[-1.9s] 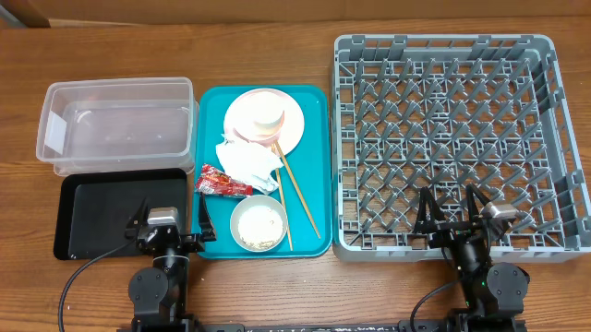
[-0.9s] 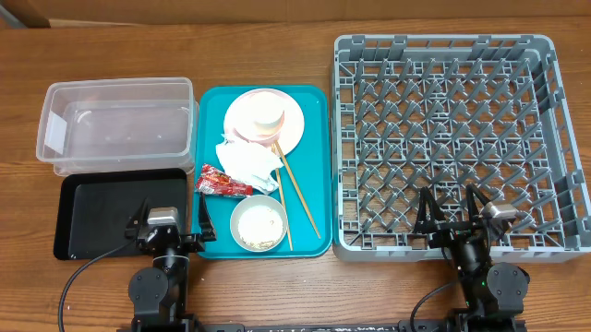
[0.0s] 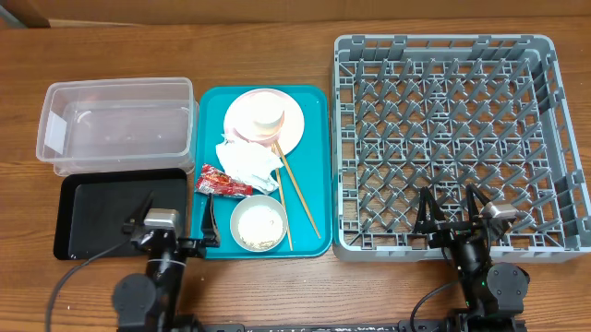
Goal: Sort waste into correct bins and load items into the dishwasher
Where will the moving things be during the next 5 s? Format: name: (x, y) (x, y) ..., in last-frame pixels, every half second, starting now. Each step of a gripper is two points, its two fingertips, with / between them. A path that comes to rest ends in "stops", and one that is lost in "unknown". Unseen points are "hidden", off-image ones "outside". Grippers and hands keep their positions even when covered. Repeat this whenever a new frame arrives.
crumpled white napkin: (249, 164) (249, 164) (249, 164) (249, 164) (250, 165) (252, 167) (250, 171) (231, 130) (166, 117) (139, 130) (131, 135)
robot's left gripper: (156, 190)/(209, 194) (175, 155)/(225, 159) (210, 146)/(233, 141) (220, 162)/(249, 160) (226, 168)/(255, 164) (234, 173)/(254, 170) (241, 176)/(246, 175) (223, 122)/(223, 122) (143, 111)/(143, 111) (128, 129)/(131, 128) (128, 136)/(153, 121)

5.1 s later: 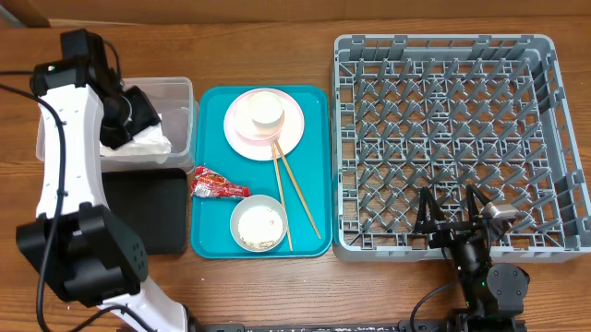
red wrapper: (219, 185) (219, 185) (219, 185) (219, 185) hidden hidden hidden hidden (160, 131) stops
robot's left gripper: (137, 139)/(159, 125) (202, 170)/(218, 161) (222, 192)/(237, 181) (227, 202)/(245, 187) (233, 201)/(245, 191) (241, 163)/(241, 163) (186, 122)/(186, 122) (153, 139)/(156, 134) (152, 133)/(172, 115) (232, 156)/(233, 156) (286, 214)/(296, 216)

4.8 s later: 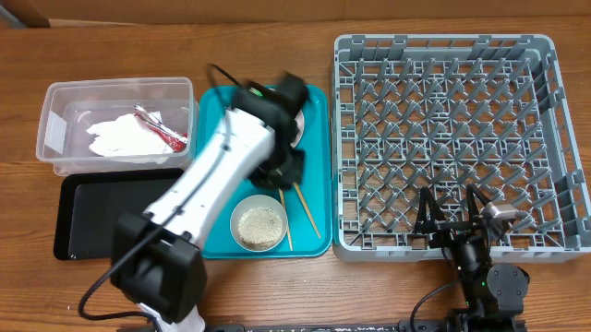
light grey bowl: (259, 223) (259, 223) (259, 223) (256, 223) (241, 210) (204, 191) (155, 189) (131, 187) (124, 173) (125, 169) (139, 172)
white rice: (260, 226) (260, 226) (260, 226) (257, 226) (242, 214) (202, 196) (150, 196) (131, 204) (126, 217) stops
robot's left gripper: (277, 188)/(284, 188) (284, 226)/(296, 228) (283, 231)/(290, 232) (286, 229)/(286, 229) (274, 206)/(274, 206) (222, 181)/(222, 181) (162, 169)/(162, 169) (134, 178)/(134, 178) (120, 172)/(120, 172) stops

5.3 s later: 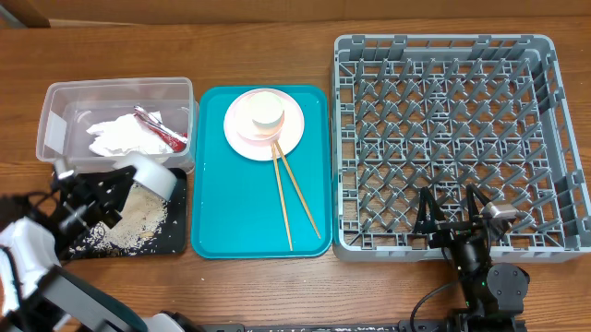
light grey bowl: (147, 174) (172, 169) (206, 185) (229, 195) stops
robot's left gripper: (135, 168)/(135, 168) (201, 168)/(201, 168) (255, 183)/(255, 183) (255, 195)/(256, 195) (250, 181)/(261, 180) (194, 116)/(209, 110) (150, 136)/(196, 113) stops
robot's right gripper: (425, 187)/(468, 185) (427, 185)/(467, 183) (441, 183)/(484, 187) (416, 167)/(455, 177) (371, 177)/(396, 176) (289, 196)/(312, 186) (283, 191)/(297, 184) (277, 191)/(289, 185) (275, 190)/(285, 185) (279, 190)/(283, 188) (280, 189)/(280, 189)

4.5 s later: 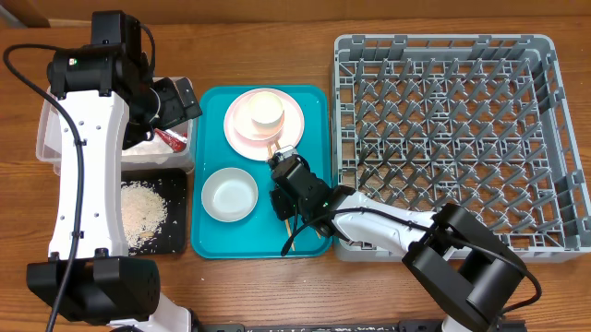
wooden chopstick: (281, 196) (274, 188) (302, 170) (381, 136) (366, 160) stops
wooden chopstick: (297, 189) (297, 189) (297, 189) (297, 189) (297, 189) (297, 189) (297, 189) (323, 164) (349, 139) (380, 147) (380, 157)
robot's right gripper: (279, 190)/(283, 188) (279, 189)/(280, 189) (284, 154)/(284, 154) (382, 127)/(382, 127) (361, 133)/(378, 130) (290, 163)/(305, 154) (287, 182)/(301, 174) (292, 181)/(293, 180) (349, 127)/(350, 126) (376, 135)/(377, 135) (363, 143)/(386, 140)

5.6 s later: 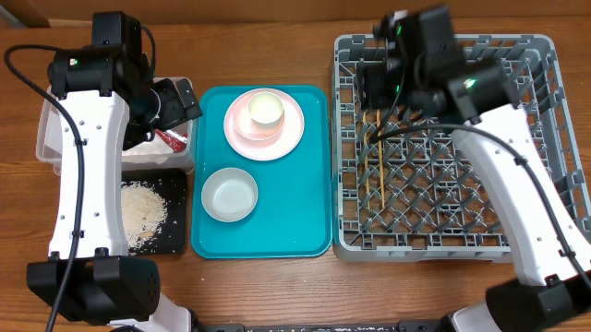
small white cup: (266, 110) (266, 110) hidden hidden hidden hidden hidden (297, 28) (319, 36) (341, 54) (340, 66)
robot's right gripper: (355, 80)/(390, 73) (273, 104)/(298, 89) (251, 111)/(264, 100) (252, 120)/(262, 112) (256, 123)/(262, 118) (258, 124)/(262, 120) (260, 122)/(260, 121) (250, 74)/(250, 74) (363, 9)/(363, 9) (353, 49)/(353, 49) (352, 61)/(352, 61)

